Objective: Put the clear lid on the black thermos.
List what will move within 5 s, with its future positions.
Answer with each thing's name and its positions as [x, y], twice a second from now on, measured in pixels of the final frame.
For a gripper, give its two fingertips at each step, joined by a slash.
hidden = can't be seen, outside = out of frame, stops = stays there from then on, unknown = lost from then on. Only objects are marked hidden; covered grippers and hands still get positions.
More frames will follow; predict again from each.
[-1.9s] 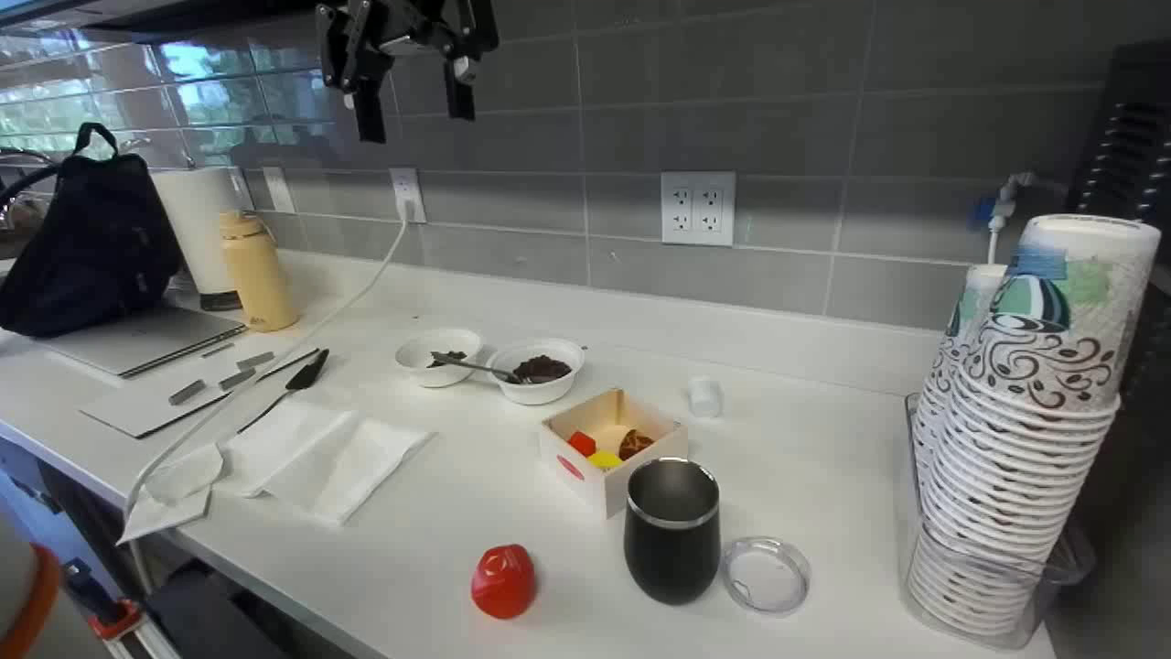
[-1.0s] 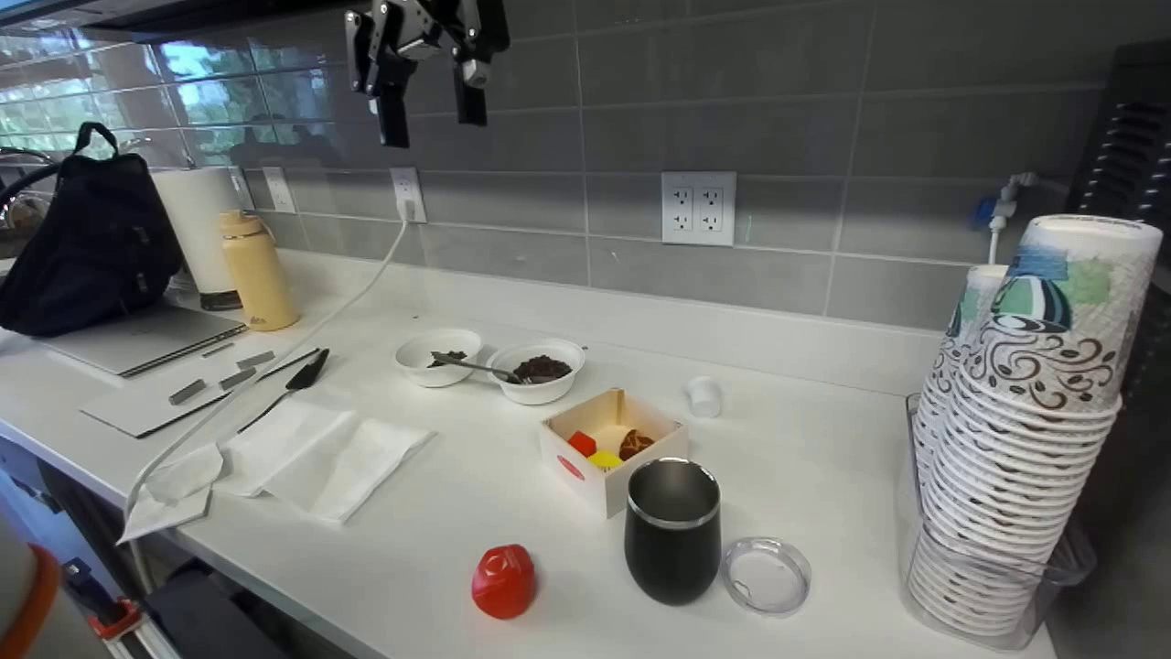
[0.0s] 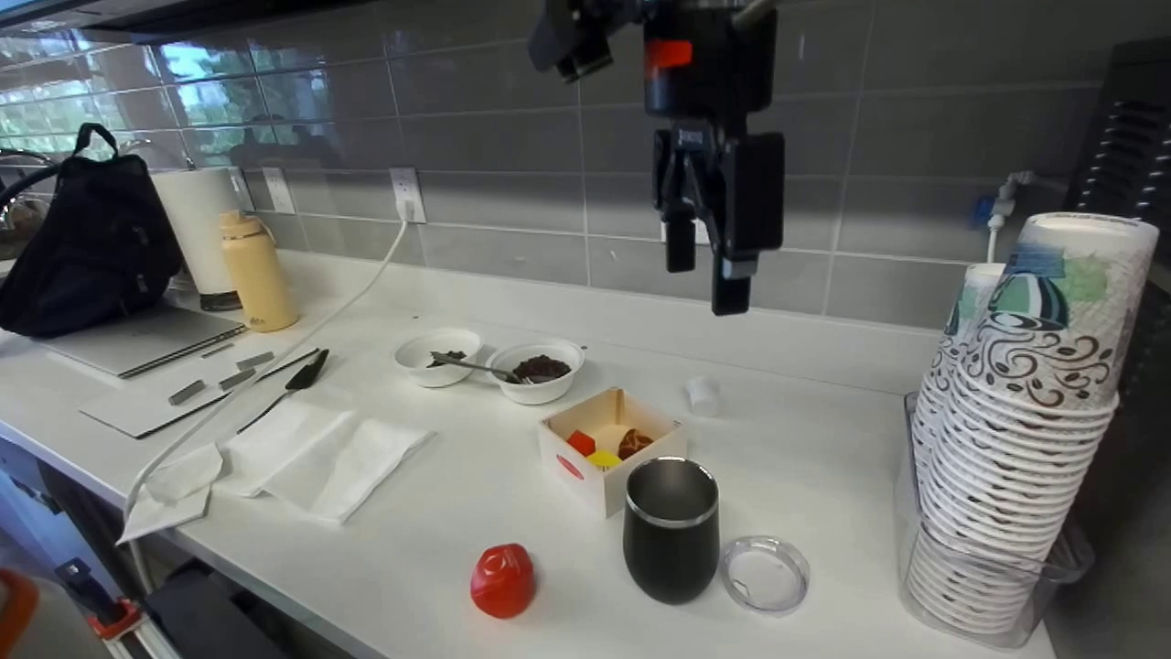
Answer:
gripper: [732, 311]/[682, 274] [776, 382]/[758, 324] [783, 474]/[788, 408] [762, 530]/[782, 463] [754, 578]/[783, 508] [739, 597]/[774, 529] [736, 618]/[772, 550] [738, 621]/[775, 553] [747, 600]/[782, 536] [752, 596]/[785, 532] [745, 608]/[778, 545]

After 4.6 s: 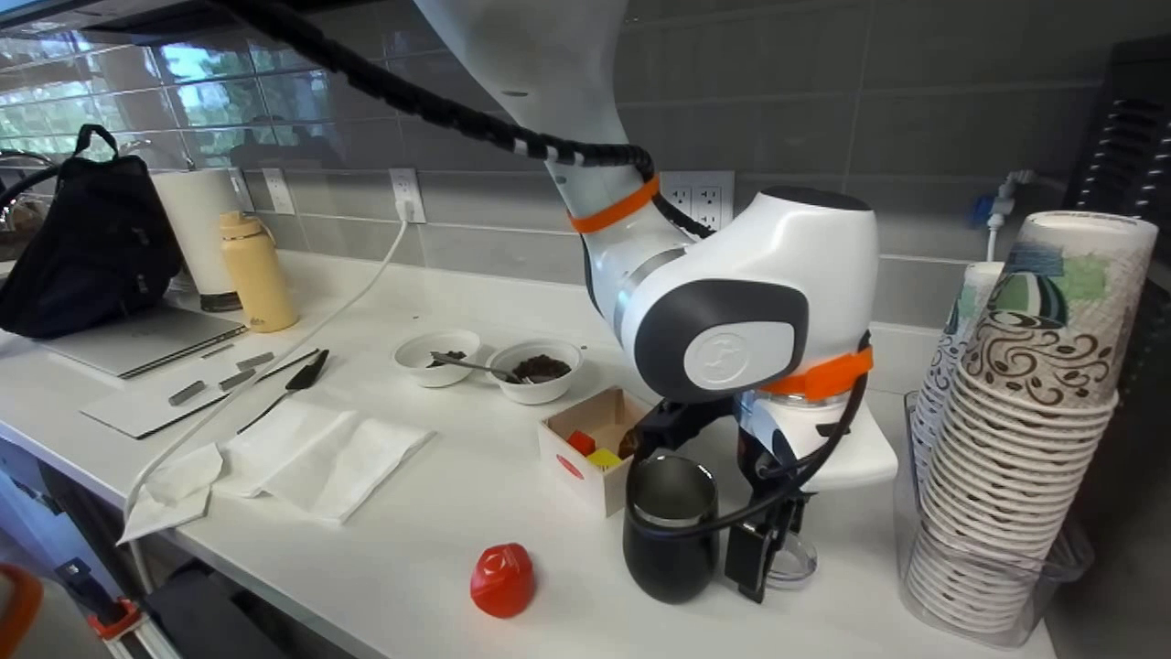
clear round lid: [774, 556] [773, 560] [771, 563] [773, 564] [800, 529] [805, 451] [756, 418] [690, 423] [661, 452] [659, 466] [667, 476]
gripper: [752, 595]/[785, 531] [746, 608]/[778, 545] [755, 602]/[785, 542] [756, 602]/[786, 543] [791, 568]/[820, 508] [795, 489]/[820, 433] [744, 449]/[769, 401] [672, 462]/[707, 409] [634, 496]/[675, 438] [639, 498]/[678, 438] [651, 511]/[688, 450]

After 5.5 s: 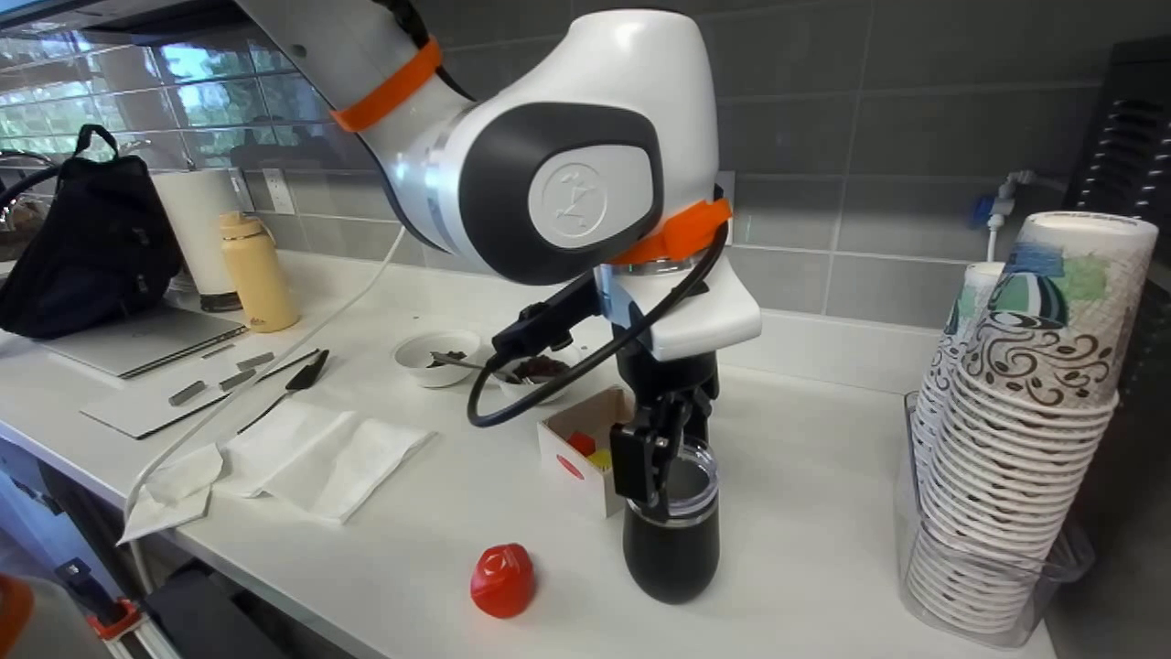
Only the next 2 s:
gripper: [659, 516]/[694, 453] [658, 520]/[693, 458] [656, 520]/[695, 453] [660, 516]/[699, 449] [661, 495]/[701, 429]

